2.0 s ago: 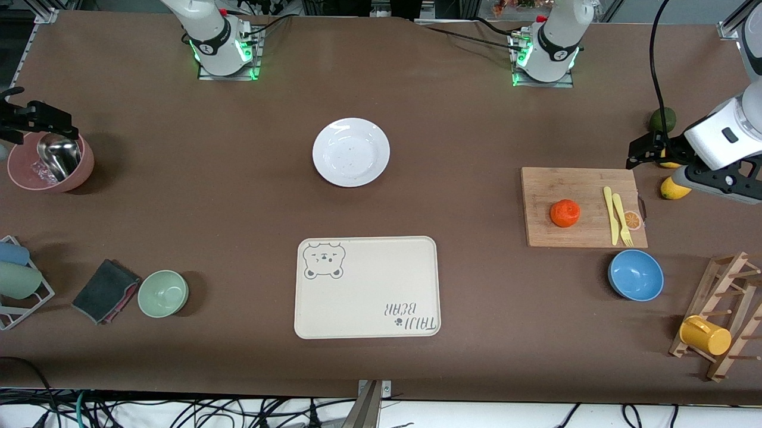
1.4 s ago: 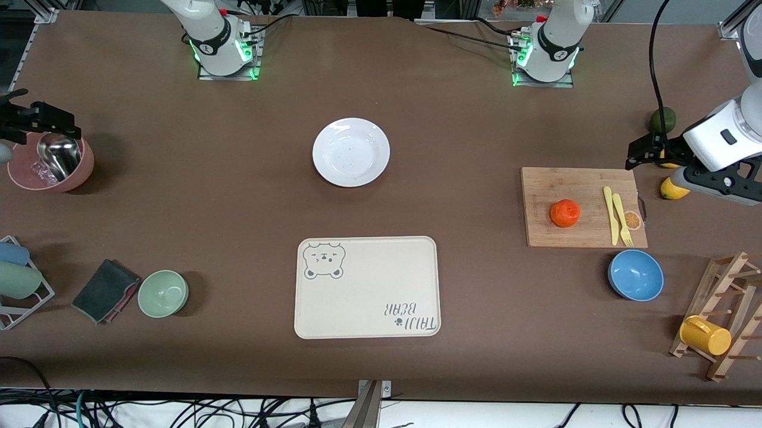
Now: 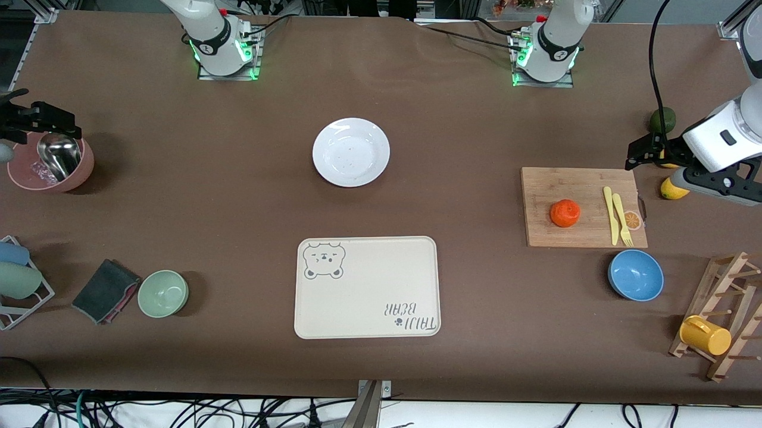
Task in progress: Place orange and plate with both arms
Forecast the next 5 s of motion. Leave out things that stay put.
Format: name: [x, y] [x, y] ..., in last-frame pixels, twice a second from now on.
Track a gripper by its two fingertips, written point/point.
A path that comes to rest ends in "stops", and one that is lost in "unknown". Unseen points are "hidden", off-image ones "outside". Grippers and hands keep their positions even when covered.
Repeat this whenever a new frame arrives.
robot's left gripper: [628, 166]/[673, 178] [627, 167]/[672, 179] [602, 184]/[641, 196] [572, 226]/[604, 234] [561, 216]/[591, 225] [550, 210]/[580, 216] [553, 209]/[574, 214] [558, 212]/[581, 216] [510, 206]/[535, 207] [430, 179]/[456, 174] [361, 159]/[384, 153]

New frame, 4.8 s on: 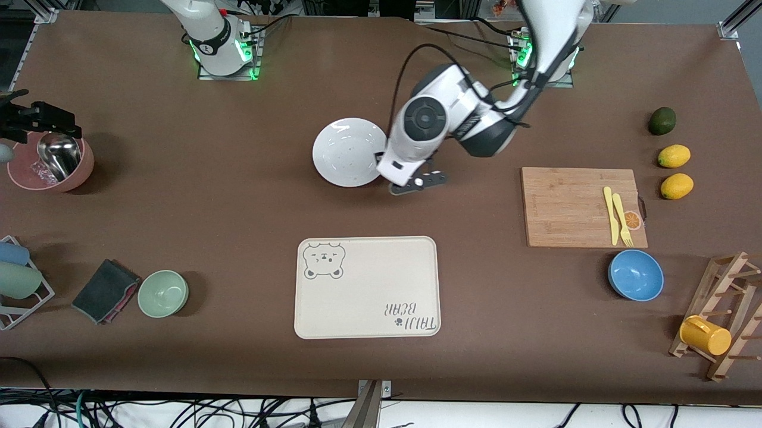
robot's left gripper: [388, 163]/[413, 157] [337, 148]/[359, 141] [339, 150]/[362, 144] [352, 170]/[384, 162] [411, 194]/[445, 188] [480, 213]/[515, 214] [532, 228]/[568, 230] [597, 232]/[635, 236] [622, 239]/[664, 243] [655, 211]/[698, 211] [639, 169]/[686, 173]
robot's right gripper: [28, 138]/[78, 134] [28, 138]/[78, 134] [28, 138]/[78, 134] [28, 138]/[78, 134] [26, 138]/[75, 134] [14, 138]/[63, 136] [45, 146]/[91, 142] [89, 160]/[128, 151] [171, 184]/[202, 176] [233, 174]/[256, 167] [267, 169]/[284, 161]

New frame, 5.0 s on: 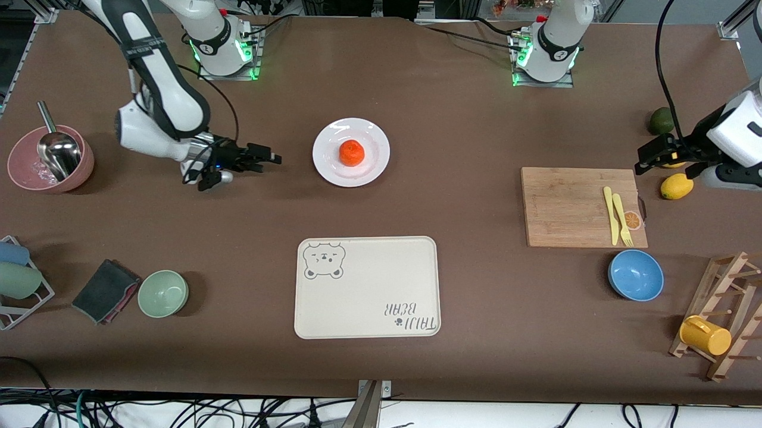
orange: [351, 152] [351, 152] [351, 152] [351, 152] [351, 152] [352, 152] [353, 153] [355, 164] [353, 194] [348, 240] [345, 263]
white plate: [351, 152] [351, 152] [351, 152] [351, 152] [351, 152] [352, 152] [353, 153] [354, 163] [352, 193] [348, 238] [345, 261]
robot's right gripper: [263, 169]/[281, 161] [294, 164]/[310, 156] [308, 161]/[321, 156] [313, 160]/[324, 156] [319, 158]/[326, 155] [322, 157]/[325, 156] [324, 157]/[325, 156] [325, 160]/[326, 159] [321, 189]/[321, 189] [320, 237]/[321, 237] [313, 262]/[314, 262]

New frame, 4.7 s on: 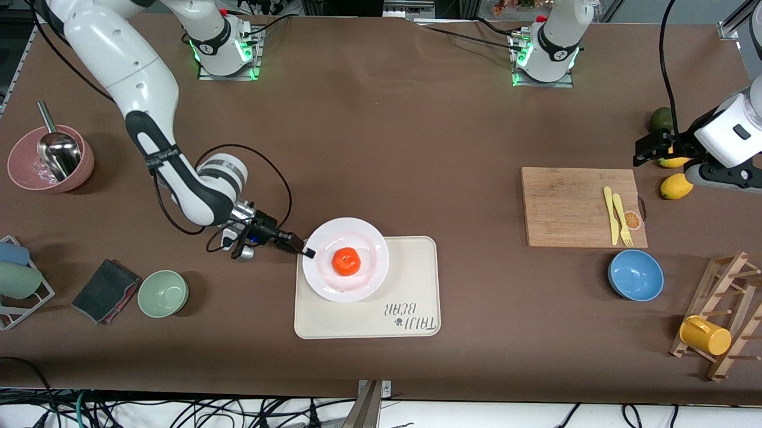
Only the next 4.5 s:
robot's right gripper: [315, 255]/[315, 254] [314, 262]/[315, 262] [309, 264]/[315, 262] [270, 257]/[288, 249] [171, 210]/[199, 199] [103, 163]/[141, 156] [78, 155]/[120, 149] [88, 134]/[134, 133] [82, 130]/[128, 130] [68, 135]/[111, 137]

